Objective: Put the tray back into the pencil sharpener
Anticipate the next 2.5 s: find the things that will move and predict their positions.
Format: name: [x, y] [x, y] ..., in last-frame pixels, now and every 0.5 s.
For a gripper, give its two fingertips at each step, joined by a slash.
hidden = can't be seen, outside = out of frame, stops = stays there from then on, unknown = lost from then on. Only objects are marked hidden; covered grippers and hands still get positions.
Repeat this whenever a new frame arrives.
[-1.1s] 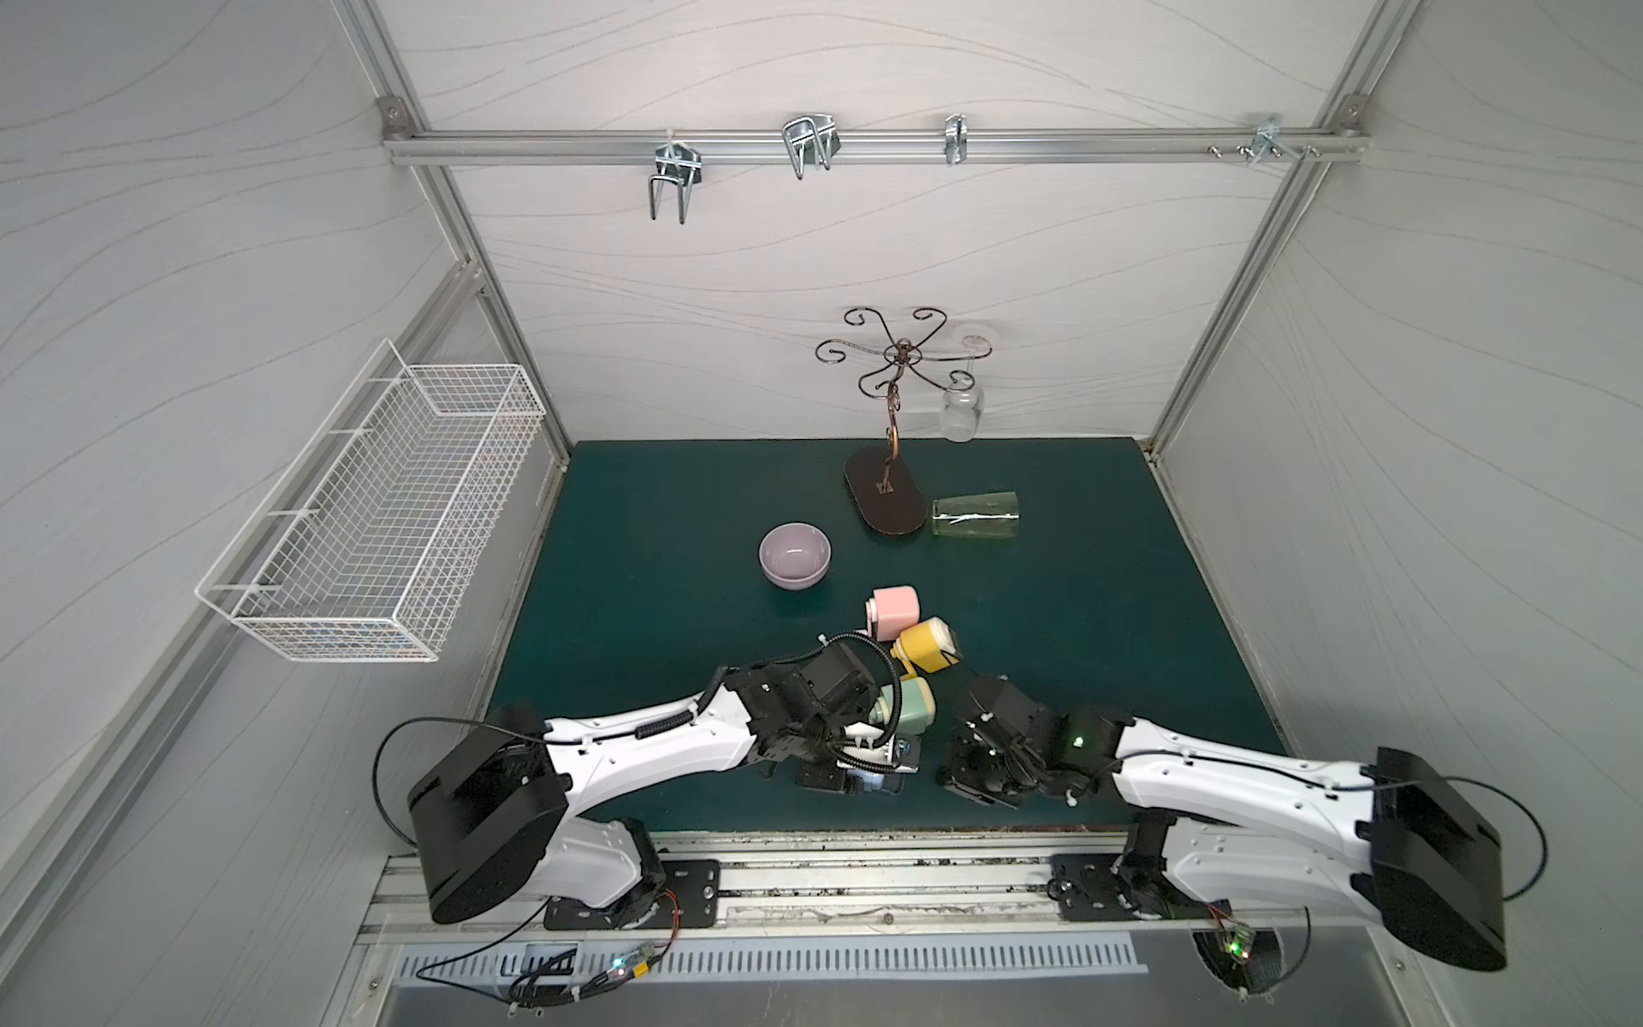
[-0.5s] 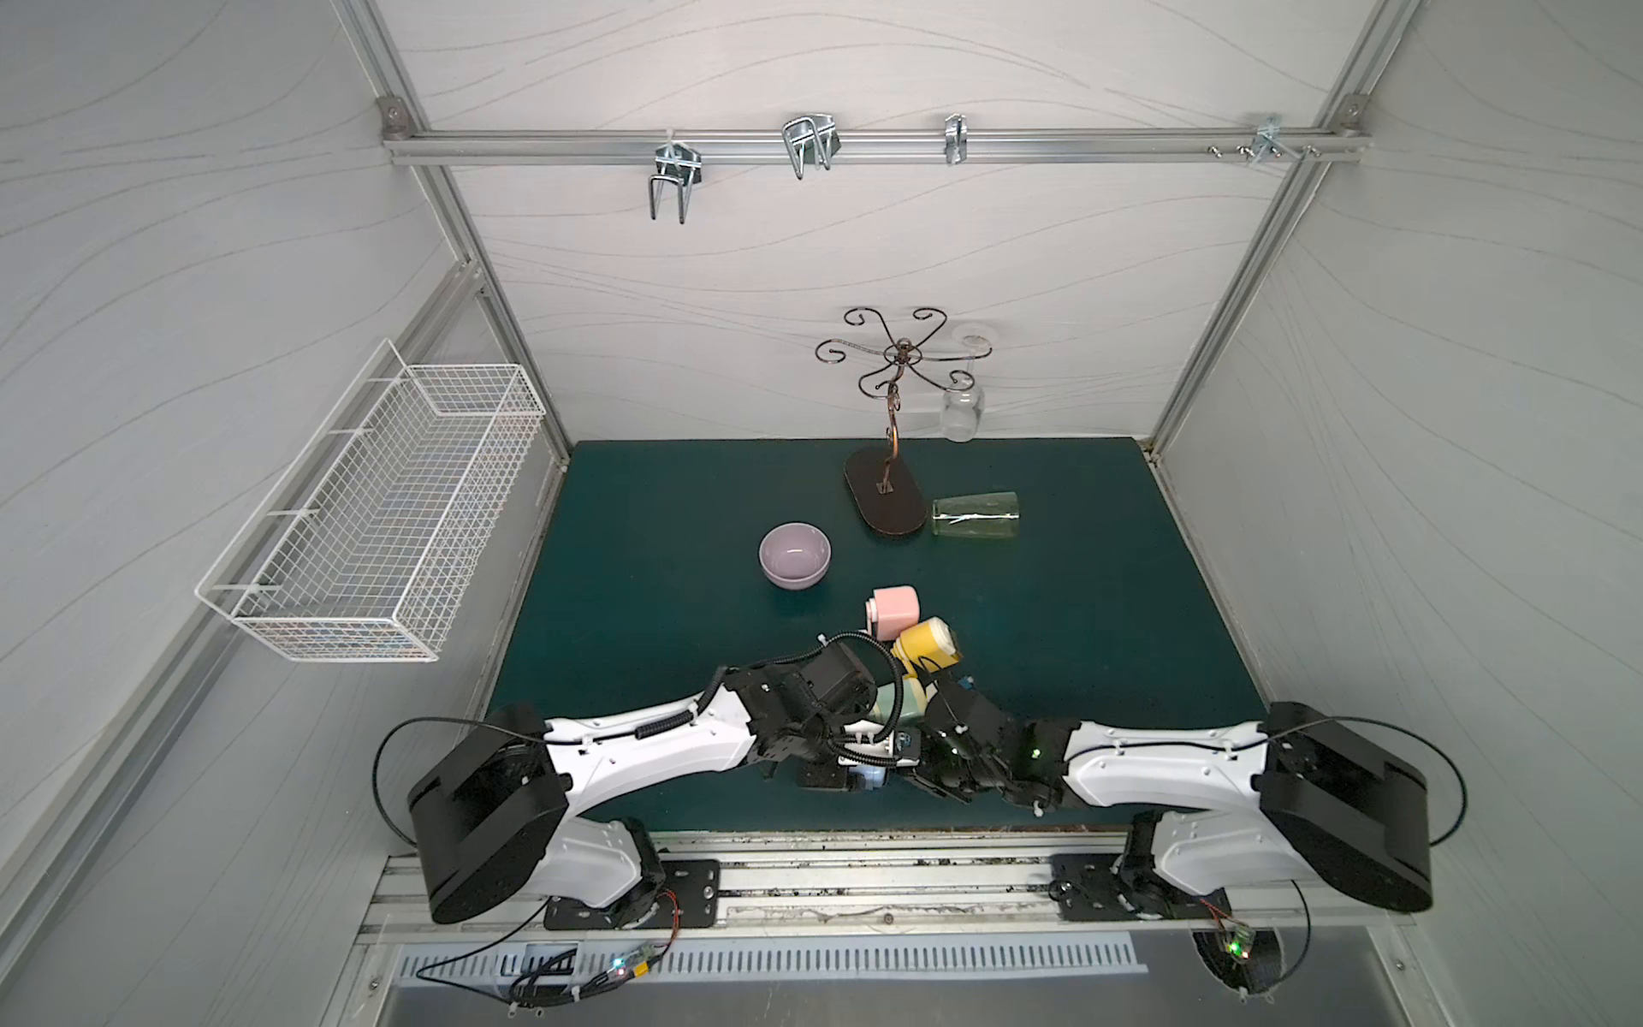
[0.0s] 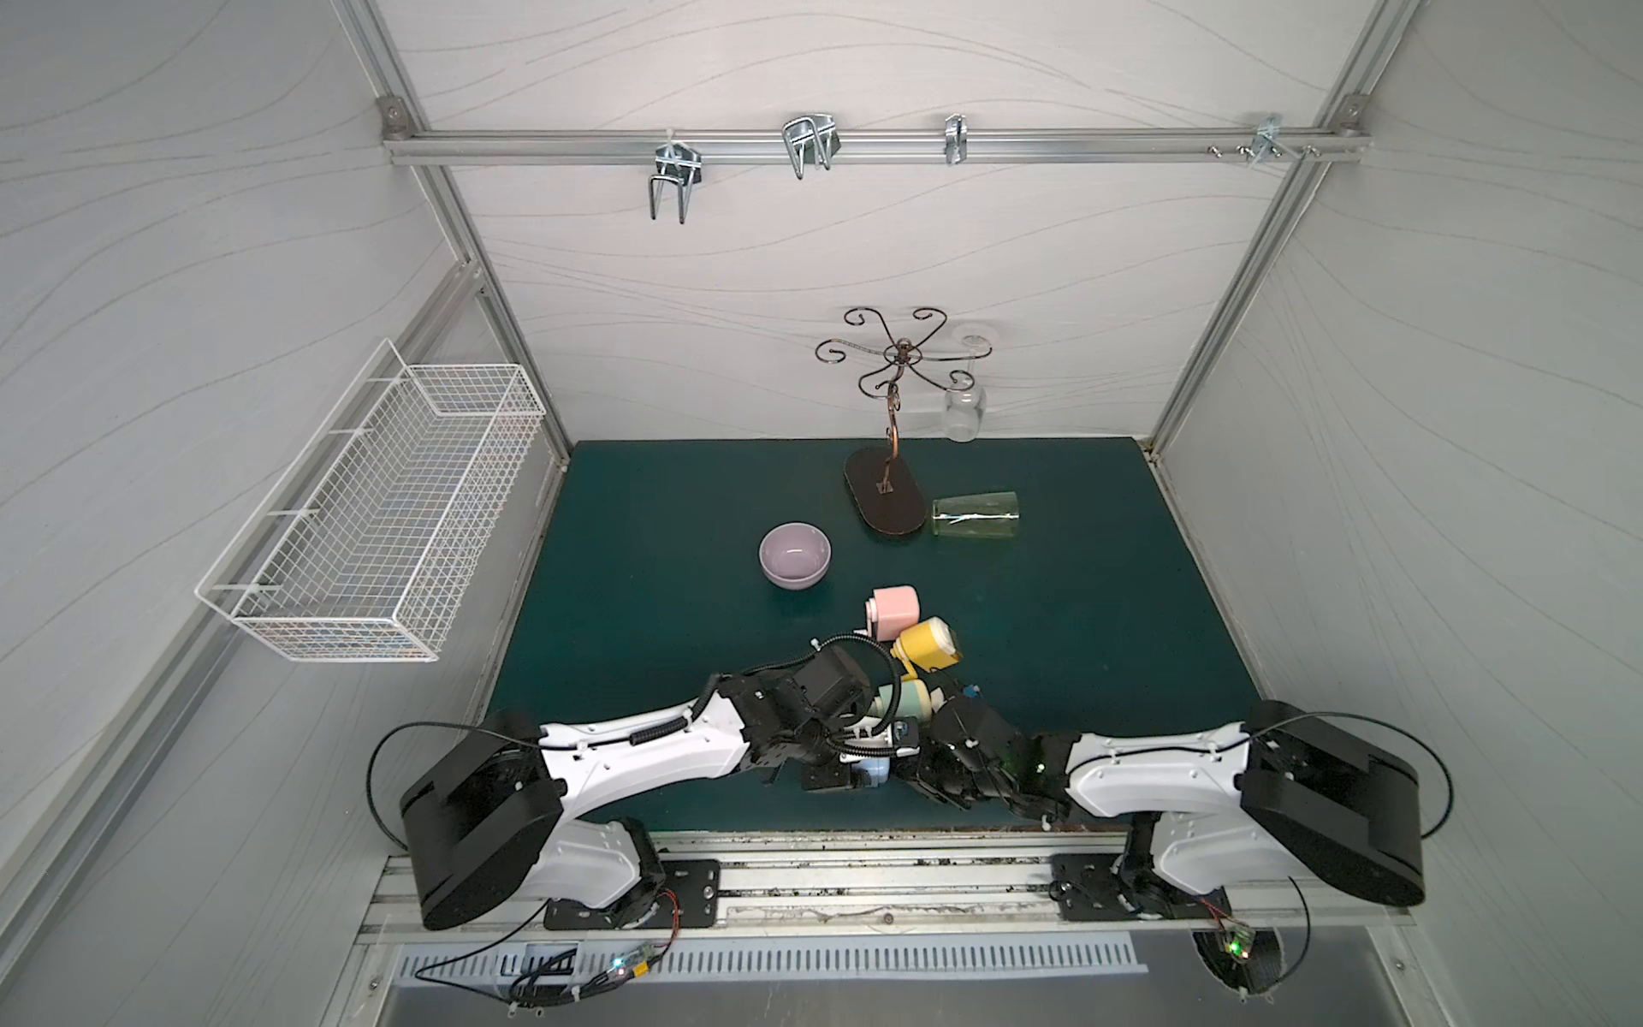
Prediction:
left gripper: [863, 786]/[873, 742] [850, 788]/[863, 742] [834, 793]/[851, 737] [746, 672]/[758, 633] [718, 636]/[724, 606] [710, 634]/[713, 604]
right gripper: [899, 775]/[906, 752] [945, 750]/[958, 729] [1017, 716]/[1030, 695] [1085, 630]/[1092, 605] [1076, 617]/[1077, 594] [1054, 615]/[1052, 589]

